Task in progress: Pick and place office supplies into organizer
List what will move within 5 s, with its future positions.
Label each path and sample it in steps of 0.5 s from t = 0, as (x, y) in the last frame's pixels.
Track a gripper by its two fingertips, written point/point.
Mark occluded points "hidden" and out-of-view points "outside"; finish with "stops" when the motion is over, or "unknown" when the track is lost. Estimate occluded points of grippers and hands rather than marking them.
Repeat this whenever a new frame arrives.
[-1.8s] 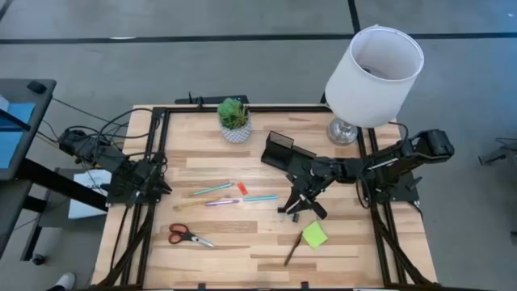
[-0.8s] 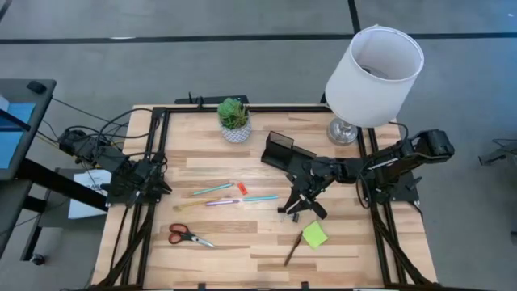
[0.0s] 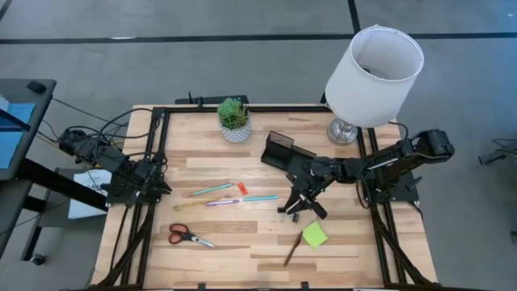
robot's left gripper: (173, 192)/(172, 194) (173, 192)/(172, 194) (173, 192)/(172, 194) (174, 191)/(173, 193) (190, 172)/(189, 174) (216, 176)/(216, 178) (219, 177)/(219, 179) (219, 178)/(218, 180) (219, 177)/(219, 179) stops

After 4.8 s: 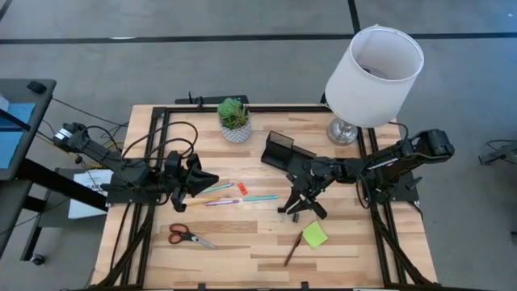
robot's left gripper: (219, 178)/(219, 179) (221, 176)/(221, 177) (221, 178)/(221, 180) (218, 176)/(219, 179) (203, 192)/(203, 203) (186, 212)/(186, 222) (175, 224)/(174, 234) (177, 218)/(176, 225) (180, 220)/(179, 227) (177, 217)/(177, 224) (180, 220)/(180, 221)
robot's right gripper: (287, 214)/(284, 210) (283, 210)/(281, 206) (276, 199)/(276, 199) (273, 190)/(270, 189) (264, 197)/(261, 192) (256, 212)/(254, 203) (244, 219)/(241, 207) (244, 218)/(241, 207) stops

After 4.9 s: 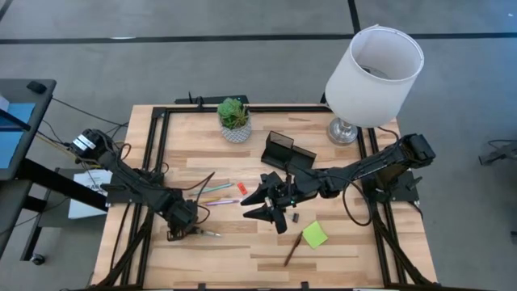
red-handled scissors: (194, 231) (206, 229) (222, 191) (238, 154) (252, 136) hidden hidden hidden hidden hidden hidden
robot's left gripper: (179, 220)/(179, 221) (193, 220)/(193, 220) (216, 201)/(216, 201) (218, 141)/(219, 141) (238, 98)/(238, 98) (257, 102)/(256, 102) (262, 109)/(262, 109) (263, 110)/(263, 110) (266, 113)/(266, 113) (273, 119)/(269, 121) (277, 123)/(272, 127)
robot's right gripper: (243, 215)/(241, 205) (250, 222)/(248, 212) (244, 221)/(243, 210) (261, 226)/(260, 218) (276, 248)/(273, 240) (275, 243)/(273, 235) (275, 243)/(273, 236) (279, 249)/(276, 241) stops

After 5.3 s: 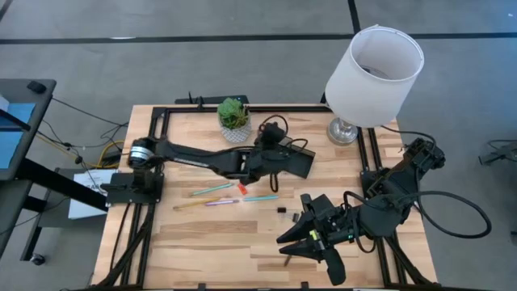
robot's left gripper: (276, 122)/(272, 128) (231, 123)/(237, 134) (195, 170)/(199, 180) (180, 192)/(182, 201) (189, 190)/(192, 199) (182, 189)/(185, 197) (187, 190)/(190, 199) (187, 193)/(188, 199) (193, 196)/(193, 196) stops
robot's right gripper: (280, 251)/(277, 242) (280, 251)/(277, 243) (279, 250)/(277, 241) (279, 250)/(277, 241) (278, 248)/(276, 240) (278, 248)/(276, 239) (278, 248)/(276, 239) (278, 248)/(276, 239) (279, 246)/(277, 237) (250, 216)/(250, 209) (228, 208)/(227, 202)

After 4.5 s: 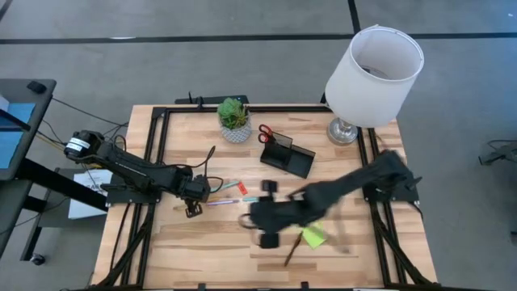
teal pencil: (219, 188) (219, 188) (219, 188) (219, 188) (219, 188) (219, 188) (219, 188) (219, 188) (218, 187) (219, 178) (228, 148)
small red eraser: (242, 188) (242, 188) (242, 188) (242, 188) (244, 190) (244, 191) (244, 192) (245, 195) (247, 201) (247, 205) (247, 206)
robot's left gripper: (196, 196)/(196, 196) (196, 197)/(196, 197) (197, 197)/(197, 197) (199, 197)/(199, 197) (200, 197)/(200, 197) (201, 197)/(201, 197) (203, 197)/(203, 198) (204, 198)/(204, 198) (203, 196)/(203, 198) (199, 188)/(201, 193) (203, 152)/(206, 156)
robot's right gripper: (250, 216)/(250, 209) (228, 208)/(227, 202) (224, 191)/(223, 186) (224, 189)/(223, 183) (226, 192)/(225, 188) (223, 191)/(223, 187) (222, 194)/(222, 191) (222, 195)/(222, 192) (222, 196)/(222, 195) (220, 196)/(221, 196) (220, 147)/(220, 146)

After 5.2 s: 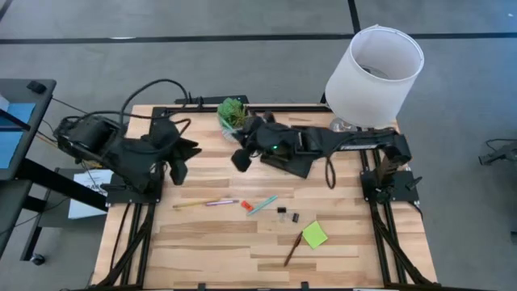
teal pencil: (234, 132) (247, 131) (267, 124) (264, 121) (268, 130) (269, 136) stops
robot's left gripper: (199, 145)/(201, 149) (194, 147)/(196, 151) (190, 142)/(193, 147) (190, 140)/(193, 145) (190, 140)/(193, 145) (190, 140)/(193, 145) (190, 141)/(193, 145) (188, 175)/(190, 179) (161, 209)/(162, 214) (169, 206)/(171, 210) (170, 204)/(171, 208)
robot's right gripper: (233, 134)/(234, 133) (252, 134)/(252, 133) (262, 119)/(263, 119) (262, 120)/(262, 120) (267, 128)/(268, 127) (264, 131)/(266, 129) (266, 130)/(269, 127) (269, 189)/(268, 185) (261, 203)/(260, 199) (262, 209)/(261, 206) (262, 209)/(261, 206)

